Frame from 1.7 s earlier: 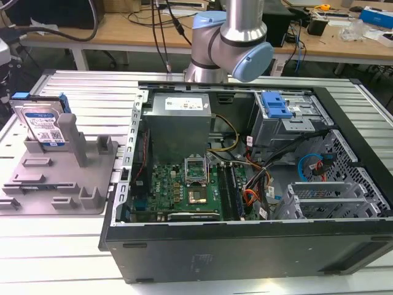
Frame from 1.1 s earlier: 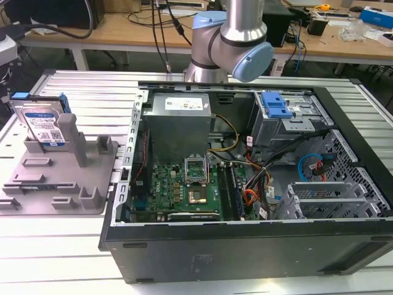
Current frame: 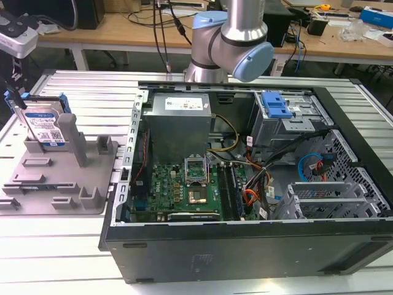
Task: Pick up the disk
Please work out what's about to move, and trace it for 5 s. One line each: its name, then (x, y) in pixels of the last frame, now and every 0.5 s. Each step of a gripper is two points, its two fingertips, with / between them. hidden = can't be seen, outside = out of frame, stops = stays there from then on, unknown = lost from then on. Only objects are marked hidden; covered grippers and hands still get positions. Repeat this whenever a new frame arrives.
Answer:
gripper: (25, 109)/(15, 106) (24, 108)/(16, 105) (23, 108)/(17, 104) (22, 108)/(17, 103) (22, 106)/(17, 102) (22, 104)/(18, 100) (20, 103)/(19, 96) (6, 107)/(19, 86) (1, 104)/(15, 80) stops

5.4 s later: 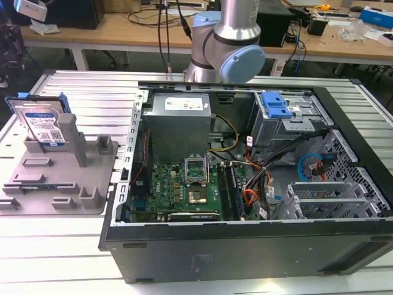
gripper: (0, 106)/(16, 82) (3, 109)/(19, 87) (7, 112)/(21, 91) (12, 113)/(24, 95) (17, 113)/(26, 98) (22, 114)/(29, 102) (23, 114)/(29, 103) (23, 114)/(28, 104) (24, 113)/(28, 104) (24, 112)/(28, 104) (22, 109)/(26, 100)

